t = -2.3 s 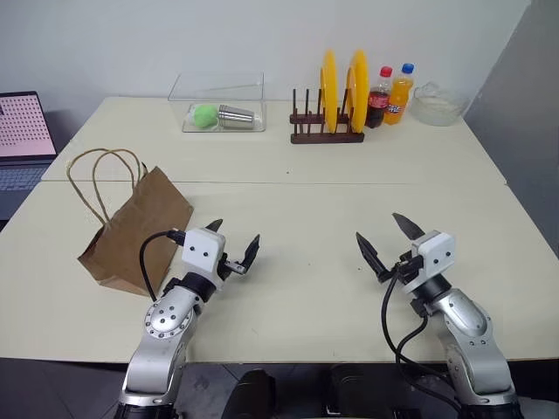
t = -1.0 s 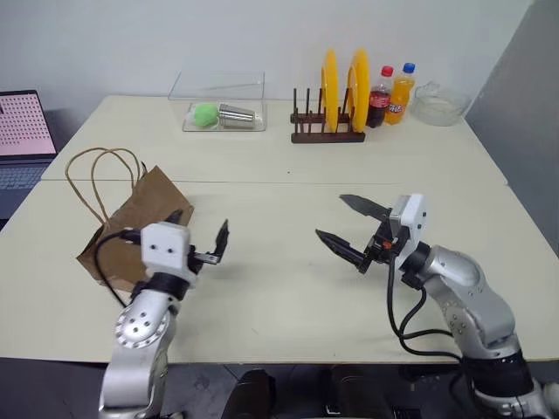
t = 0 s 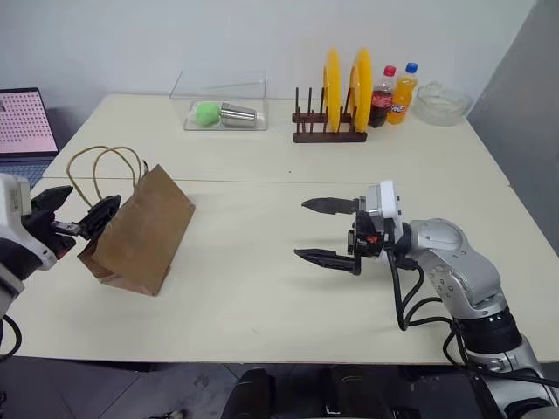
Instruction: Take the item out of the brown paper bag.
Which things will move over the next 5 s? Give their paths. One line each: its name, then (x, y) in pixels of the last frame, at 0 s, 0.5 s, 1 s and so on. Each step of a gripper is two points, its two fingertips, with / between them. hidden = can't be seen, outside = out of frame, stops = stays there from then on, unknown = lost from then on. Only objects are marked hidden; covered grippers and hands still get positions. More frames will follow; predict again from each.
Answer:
brown paper bag: (134, 229) (133, 229) (132, 225) (155, 193) (222, 161) (270, 165) (298, 177) (297, 181) (291, 183) (288, 186) (286, 189)
left gripper: (73, 187)/(120, 196) (97, 167)/(122, 175) (107, 152)/(114, 156) (147, 107)/(150, 111) (232, 78)/(235, 83) (292, 90)/(295, 94) (324, 105)/(326, 109) (322, 114)/(324, 118) (314, 121)/(316, 126) (293, 114)/(301, 137) (268, 108)/(282, 146)
right gripper: (301, 204)/(293, 251) (303, 205)/(295, 253) (301, 207)/(295, 258) (308, 207)/(300, 258) (331, 211)/(314, 256) (359, 212)/(332, 250) (386, 205)/(349, 236) (393, 199)/(353, 229) (392, 196)/(352, 226) (384, 193)/(345, 226) (376, 192)/(338, 227)

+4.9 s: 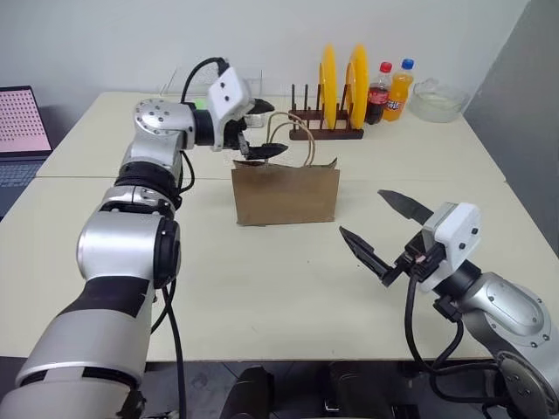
brown paper bag: (286, 189) (286, 189) (286, 189) (284, 191) (282, 215) (288, 246) (292, 247) (292, 247) (292, 247) (293, 245) (295, 230)
left gripper: (275, 108)/(289, 147) (244, 151)/(268, 183) (214, 205)/(250, 229) (231, 239)/(265, 265) (234, 264)/(265, 296) (234, 265)/(257, 306) (249, 256)/(255, 306) (283, 269)/(276, 318) (298, 278)/(290, 315) (302, 285)/(301, 290) (303, 247)/(304, 252)
right gripper: (377, 191)/(339, 226) (357, 168)/(329, 196) (333, 138)/(318, 156) (317, 139)/(316, 143) (310, 185)/(309, 189) (308, 212)/(307, 224) (321, 240)/(320, 274) (342, 280)/(339, 330) (349, 277)/(343, 324) (349, 276)/(343, 324) (333, 278)/(332, 329)

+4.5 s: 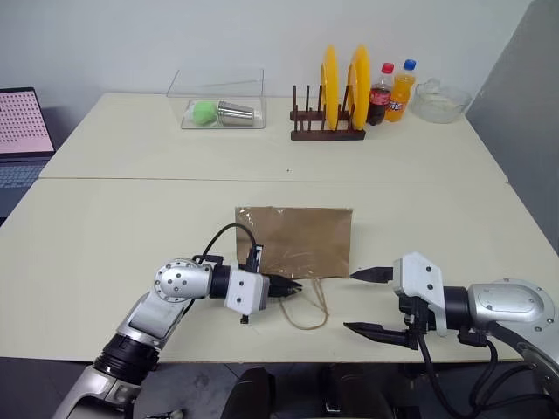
brown paper bag: (293, 245) (295, 230) (296, 221) (296, 218) (295, 211) (294, 208) (296, 213) (296, 214) (295, 215) (292, 210) (287, 199)
left gripper: (302, 285)/(301, 290) (303, 247)/(304, 252) (303, 220)/(304, 224) (301, 187)/(303, 191) (290, 138)/(293, 142) (285, 124)/(287, 128) (291, 138)/(294, 141) (292, 133)/(295, 137) (292, 134)/(295, 138) (288, 136)/(291, 139) (279, 134)/(281, 137)
right gripper: (349, 276)/(343, 324) (333, 278)/(332, 329) (318, 289)/(319, 320) (312, 302)/(313, 306) (313, 303)/(314, 306) (317, 289)/(318, 308) (310, 246)/(309, 288) (286, 207)/(282, 247) (279, 203)/(282, 240) (278, 201)/(287, 237) (281, 188)/(295, 229)

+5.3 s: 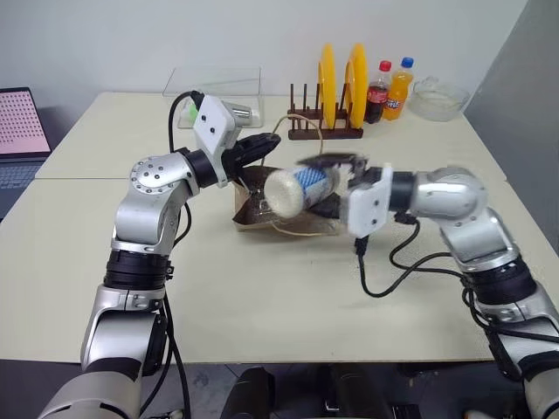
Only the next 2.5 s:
brown paper bag: (286, 197) (285, 194) (285, 194) (286, 194) (286, 192) (279, 181)
white jar with blue label: (301, 189) (390, 188) (396, 209) (397, 207) (397, 207) hidden
left gripper: (279, 135)/(281, 139) (284, 139)/(286, 142) (286, 141)/(288, 144) (281, 139)/(284, 142) (276, 130)/(279, 136) (239, 92)/(265, 133)
right gripper: (296, 162)/(305, 209) (393, 170)/(388, 204) (397, 194)/(391, 224) (408, 182)/(401, 221) (350, 181)/(324, 221) (356, 167)/(321, 201)

